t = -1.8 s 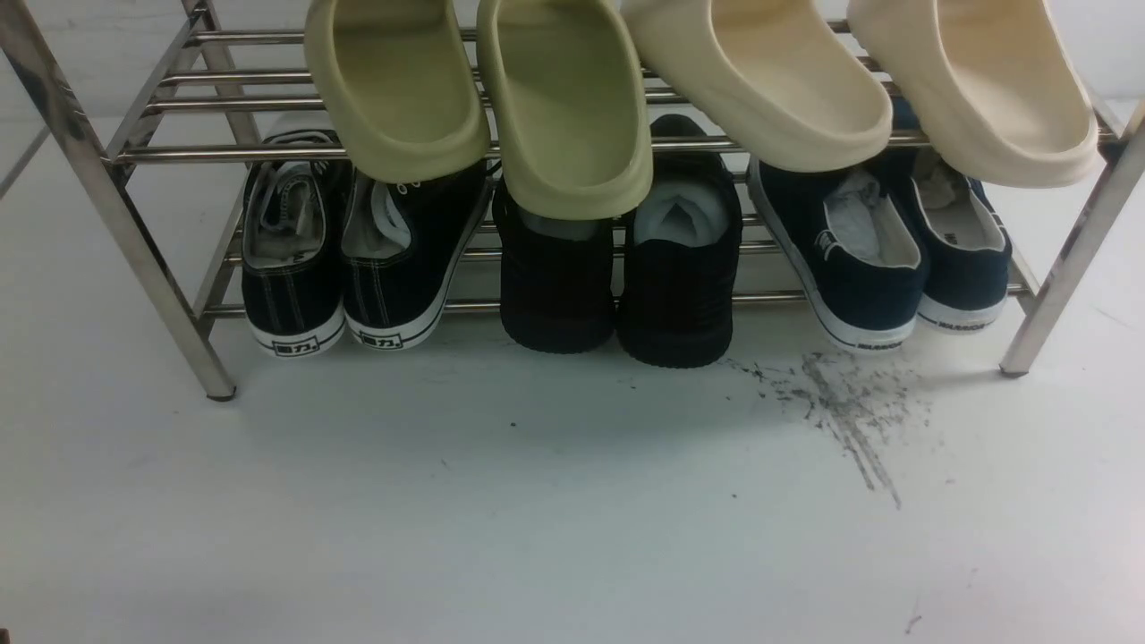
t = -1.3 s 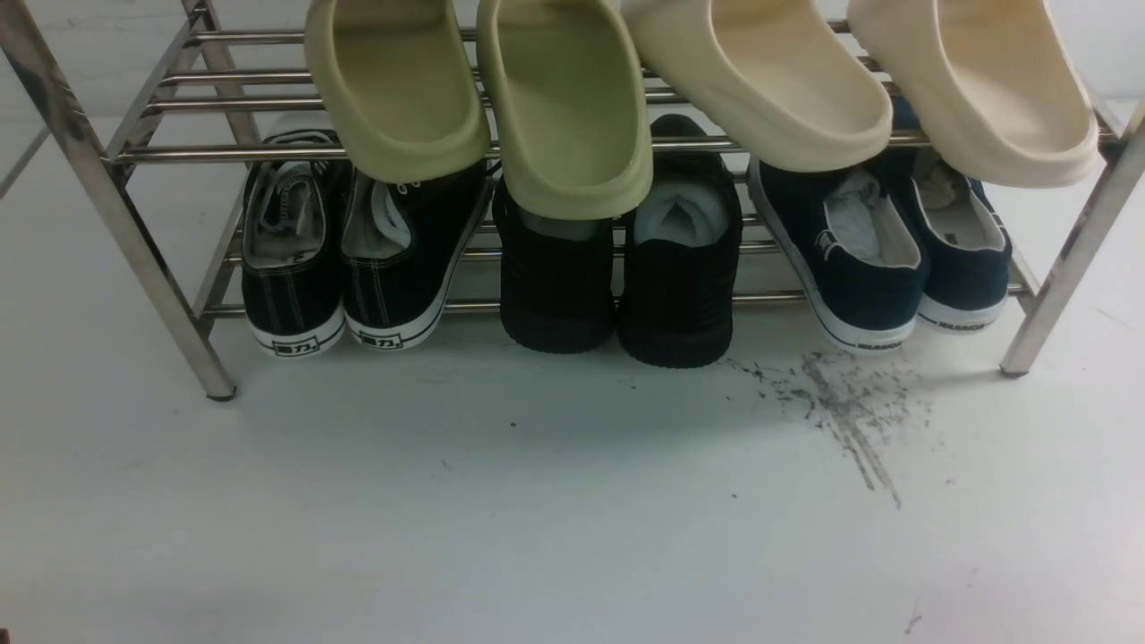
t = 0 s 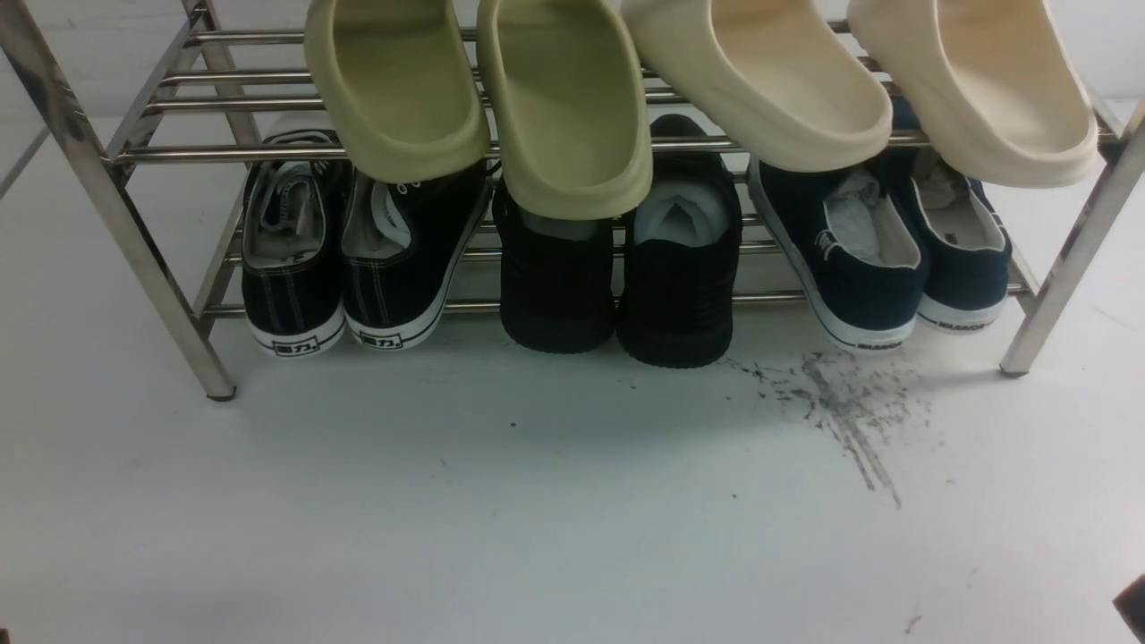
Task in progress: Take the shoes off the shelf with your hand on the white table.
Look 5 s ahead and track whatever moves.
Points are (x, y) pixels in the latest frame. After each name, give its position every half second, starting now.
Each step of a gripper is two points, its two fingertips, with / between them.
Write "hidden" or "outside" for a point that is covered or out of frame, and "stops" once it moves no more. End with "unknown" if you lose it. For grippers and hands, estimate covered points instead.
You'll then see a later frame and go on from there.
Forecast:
navy canvas shoe: (836, 236) (836, 236) (836, 236) (836, 236) (836, 236) (836, 236) (848, 242) (911, 312) (1002, 422) (1014, 571) (989, 550)
robot's right gripper: (1111, 603)/(1121, 619) outside (1000, 366)/(1002, 366) (963, 297)/(995, 292) (802, 275)/(869, 246) (799, 269)/(861, 245) (834, 259)/(842, 256) (923, 250)/(932, 247) (1021, 375)/(1031, 371) (1025, 612)/(1035, 611) (951, 606)/(1020, 601)

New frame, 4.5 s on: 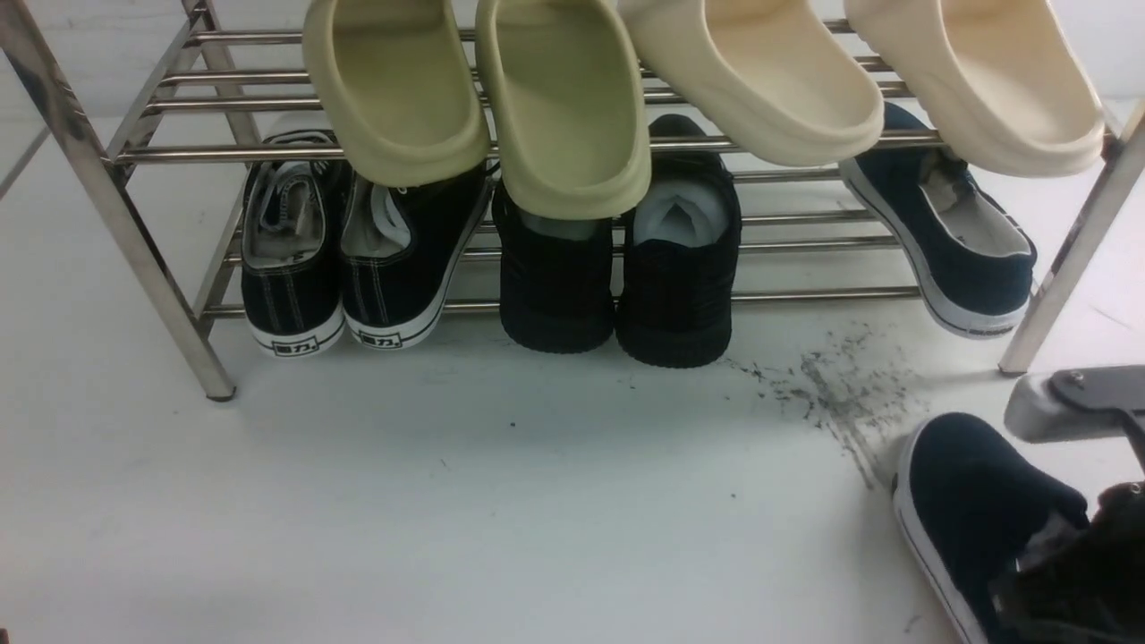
navy canvas shoe: (1014, 571) (989, 550) stops
navy canvas shoe: (943, 220) (943, 220) (943, 220) (943, 220) (943, 220) (939, 224) (941, 224) (988, 246) (1050, 272) (1107, 288) (1122, 337)
cream slipper: (755, 68) (755, 68) (755, 68) (754, 68) (751, 70) (751, 75) (751, 75) (775, 84) (789, 89) stops
robot's right gripper: (1025, 612)/(1035, 611) (951, 606)/(1020, 601) (964, 373)/(1055, 345) (887, 262)/(959, 228) (900, 252)/(977, 230) (924, 252)/(955, 242) (951, 242)/(957, 240) (1028, 251)/(1035, 248) (1113, 246)/(1121, 244) outside outside

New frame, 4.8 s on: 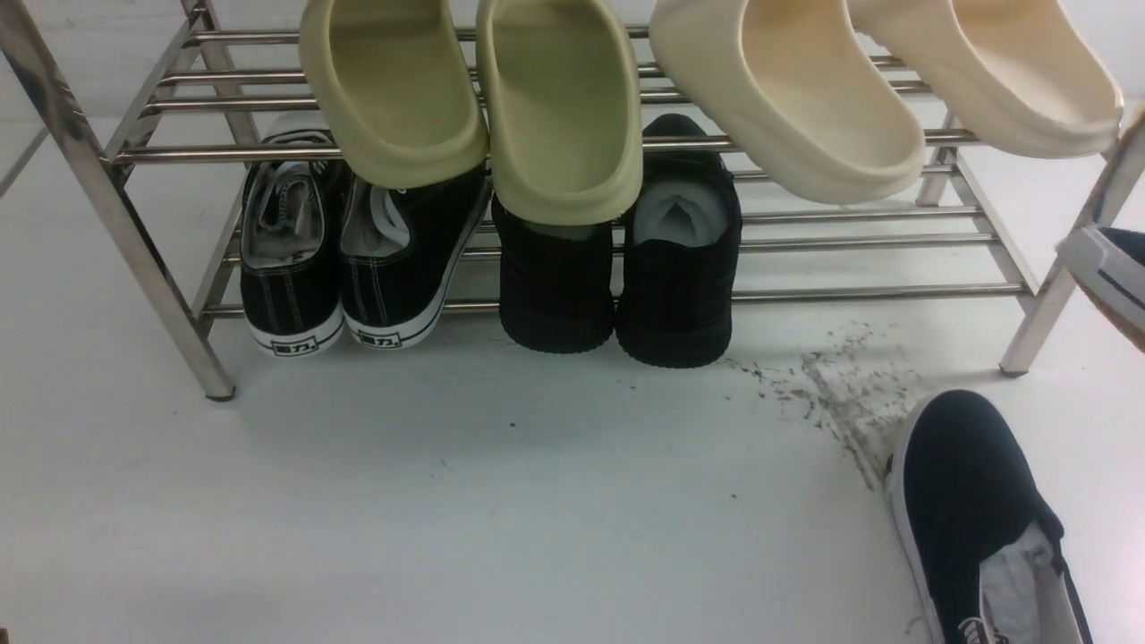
navy canvas shoe: (988, 546) (988, 546) (988, 546) (988, 546) (988, 546) (988, 546) (988, 546) (988, 546) (987, 546) (973, 547) (923, 555)
navy canvas shoe: (1118, 283) (1127, 420) (1136, 556) (1136, 553) (1136, 549) (1136, 546) (1136, 546) (1136, 546) (1134, 545) (1100, 536) (1055, 546)
robot's right gripper: outside outside outside outside outside outside outside outside outside outside (1130, 440)/(1136, 441)

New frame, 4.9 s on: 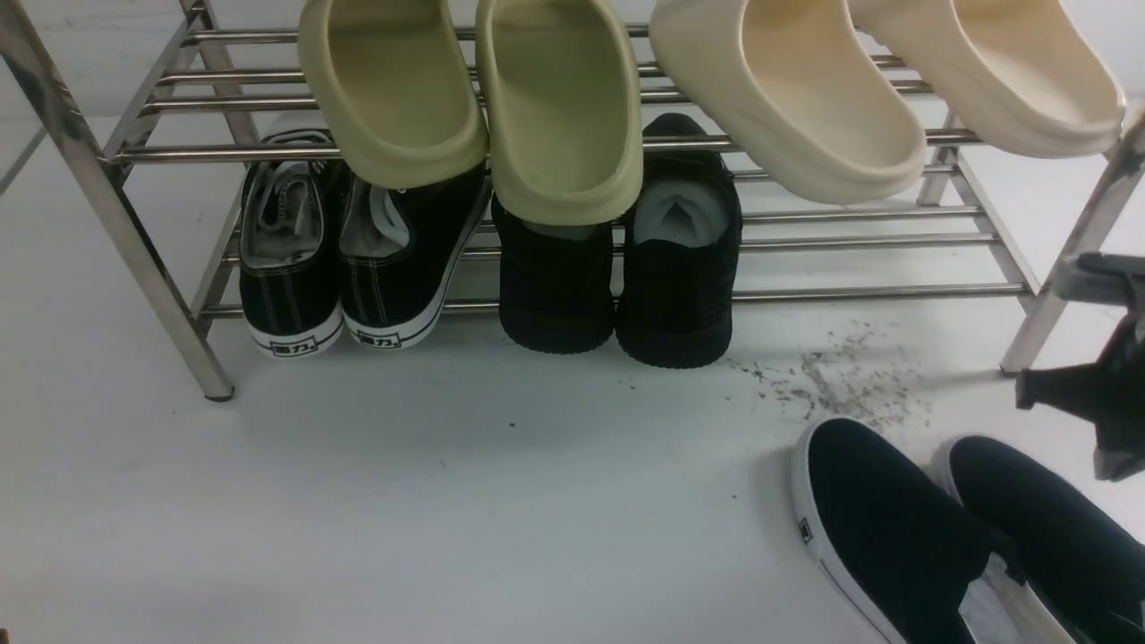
navy canvas shoe: (923, 555) (921, 555) (921, 555) (921, 555) (829, 542) (737, 530) (677, 525) stops
navy canvas shoe: (1056, 546) (1054, 546) (1054, 546) (1054, 546) (962, 542) (869, 539) (810, 540) (803, 544) stops
all-black sneaker: (678, 245) (678, 245) (678, 245) (678, 245) (665, 244) (652, 242) stops
all-black sneaker: (555, 241) (555, 241) (555, 241) (555, 241) (539, 237) (524, 233) (515, 231) stops
robot's right gripper: (1101, 466)/(1105, 467) outside outside outside outside (822, 570)/(836, 569) (741, 630)/(755, 629) (689, 624)/(780, 615) (713, 566)/(795, 535) (746, 517)/(820, 491) (767, 492)/(841, 466)

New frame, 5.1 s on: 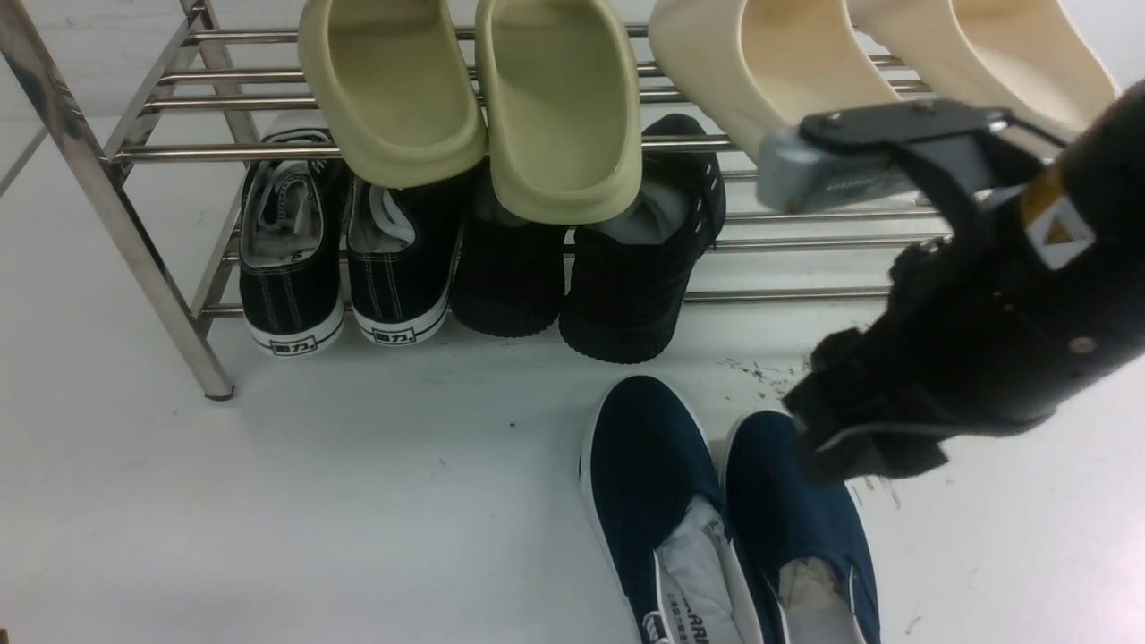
robot's right gripper: (796, 471)/(865, 446) (1111, 342)/(1111, 342) (1034, 454)/(1035, 454) (974, 408)/(974, 407) (948, 437)/(950, 435) (930, 466)/(932, 461) (1096, 508)/(1103, 503) outside outside stops

